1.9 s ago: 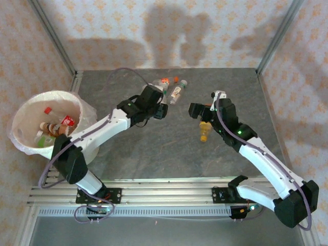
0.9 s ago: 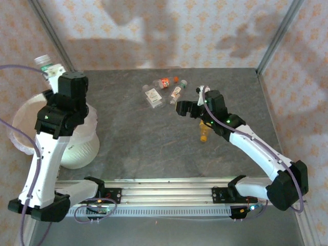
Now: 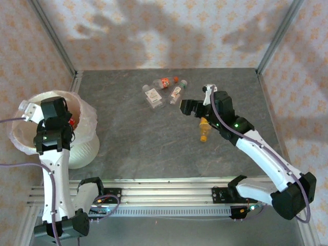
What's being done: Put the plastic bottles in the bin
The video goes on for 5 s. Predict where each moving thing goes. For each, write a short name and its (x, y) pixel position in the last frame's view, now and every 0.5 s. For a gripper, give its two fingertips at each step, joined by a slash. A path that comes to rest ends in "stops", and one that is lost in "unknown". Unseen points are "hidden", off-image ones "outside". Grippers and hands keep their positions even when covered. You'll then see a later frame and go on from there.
clear bottle with green neck band and red-marked label: (41, 114) (42, 117) (44, 120) stops
orange juice bottle with yellow cap: (206, 122) (206, 122) (206, 122) (206, 122) (207, 122) (208, 122) (199, 106) (188, 94) (176, 93) (170, 88) (132, 79)
robot's left gripper: (48, 123)/(55, 112) (44, 126)/(46, 103) (58, 101)/(61, 80) (101, 79)/(114, 66) (101, 84)/(117, 74) (104, 87)/(121, 78) (120, 89)/(136, 83) (166, 95)/(179, 100) (182, 91)/(186, 99) (182, 91)/(185, 97) (144, 76)/(153, 78)
robot's right gripper: (183, 102)/(201, 102) (186, 104)/(204, 104) (192, 103)/(210, 105) (205, 111)/(221, 118) (201, 112)/(214, 117) (204, 114)/(214, 118) (203, 92)/(210, 94) (182, 83)/(186, 82) (171, 80)/(174, 78) (171, 77)/(175, 74) (191, 69)/(205, 69)

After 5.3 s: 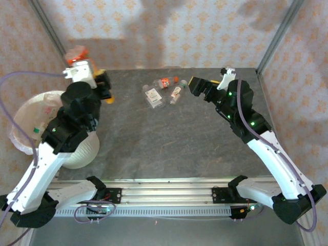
orange juice bottle with yellow cap: (88, 72) (64, 87) (58, 105) (66, 118) (70, 121) stops
robot's left gripper: (89, 73)/(102, 71) (37, 89)/(50, 84) (50, 110)/(64, 106) (39, 111)/(66, 103) (50, 98)/(66, 91) (55, 113)/(64, 107) (58, 111)/(72, 102) (89, 98)/(103, 86) (138, 91)/(156, 84) (149, 92)/(167, 87) (145, 97)/(161, 93)
robot's right gripper: (193, 78)/(210, 82) (194, 82)/(212, 86) (192, 83)/(210, 87) (190, 84)/(208, 88) (190, 86)/(208, 89) (190, 88)/(209, 92) (189, 90)/(208, 93) (184, 92)/(202, 97) (184, 96)/(201, 102) (202, 97)/(219, 104) (208, 102)/(226, 109)

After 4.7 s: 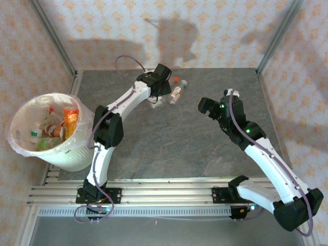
square clear bottle with white label: (153, 97) (153, 97) (153, 96) (135, 81) (94, 75) (22, 103) (34, 119) (41, 131) (43, 134) stops
robot's left gripper: (147, 94)/(164, 89) (146, 100)/(162, 96) (147, 101)/(161, 97) (141, 101)/(156, 99) (85, 78)/(106, 72) (24, 121)/(43, 106) (33, 135)/(52, 116) (33, 133)/(51, 112) (72, 108)/(86, 92) (122, 89)/(137, 80) (124, 93)/(140, 85)
robot's right gripper: (204, 101)/(222, 108) (208, 103)/(227, 109) (209, 104)/(227, 111) (208, 104)/(226, 111) (204, 102)/(223, 108) (197, 95)/(215, 101) (195, 91)/(214, 97) (194, 93)/(212, 98) (196, 96)/(213, 103) (196, 101)/(213, 108) (182, 93)/(197, 100)

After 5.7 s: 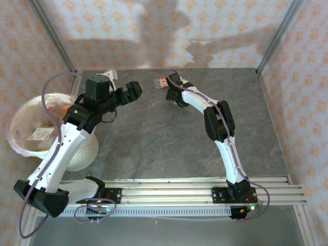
clear bottle with green neck band and cream label: (178, 92) (180, 93) (183, 94) (180, 96) (173, 98) (157, 95) (83, 89) (41, 96) (34, 105) (34, 111) (35, 116)
robot's left gripper: (122, 94)/(139, 87) (124, 97)/(140, 89) (137, 95)/(151, 88) (152, 100)/(166, 93) (165, 96)/(179, 91) (172, 96)/(181, 93) (103, 76)/(118, 72) (21, 100)/(38, 92) (8, 127)/(25, 117) (10, 127)/(28, 118) (25, 125)/(41, 104)
robot's right gripper: (171, 97)/(184, 100) (176, 102)/(185, 104) (179, 102)/(188, 103) (177, 107)/(184, 106) (171, 111)/(178, 109) (168, 108)/(177, 105) (174, 102)/(188, 96) (177, 99)/(193, 95) (172, 96)/(189, 93) (168, 98)/(184, 97) (168, 98)/(184, 98)

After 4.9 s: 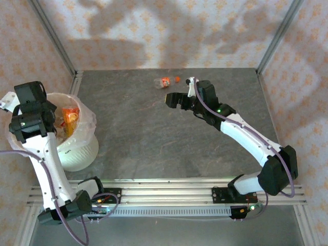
clear bottle with green neck band and cream label: (34, 115) (38, 117) (40, 118) stops
clear bottle with orange cap and label: (166, 82) (166, 82) (166, 82) (166, 82) (166, 82) (166, 82) (166, 82) (166, 82) (166, 82) (157, 82) (105, 78)
robot's left gripper: (21, 128)/(38, 108) (43, 120)/(56, 99) (46, 112)/(58, 91) (47, 108)/(59, 88) (52, 104)/(63, 85) (118, 74)/(135, 64) (149, 71)/(167, 71) (153, 74)/(168, 80) (158, 80)/(170, 88) (158, 86)/(166, 91) (140, 66)/(152, 70)
robot's right gripper: (168, 97)/(184, 97) (169, 101)/(185, 101) (169, 101)/(185, 101) (168, 99)/(184, 100) (169, 96)/(186, 98) (184, 90)/(201, 95) (203, 100)/(221, 107) (206, 106)/(225, 110) (209, 106)/(228, 111) (210, 106)/(229, 111) (208, 104)/(227, 109)

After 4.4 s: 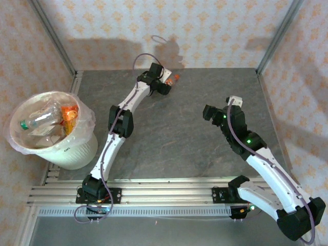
clear bottle with green neck band and cream label: (42, 118) (42, 118) (42, 118) hidden hidden (42, 118) hidden hidden hidden hidden (39, 105)
clear bottle with orange cap and label: (167, 83) (115, 79) (64, 75) (20, 106) (21, 123) (29, 130) (33, 130) (35, 129) hidden hidden (42, 121)
robot's left gripper: (159, 84)/(167, 89) (149, 76)/(159, 81) (61, 79)/(80, 77) (19, 115)/(33, 102) (22, 142)/(31, 127) (30, 137)/(43, 113) (28, 123)/(40, 99) (32, 117)/(41, 94) (37, 111)/(46, 88) (76, 80)/(87, 66) (125, 87)/(144, 86)
robot's right gripper: (210, 106)/(229, 111) (209, 105)/(228, 110) (202, 102)/(221, 106) (195, 92)/(214, 94) (191, 93)/(209, 96) (193, 94)/(211, 97) (193, 95)/(211, 98) (193, 97)/(211, 100) (194, 98)/(211, 100) (203, 94)/(221, 99) (234, 102)/(254, 110)

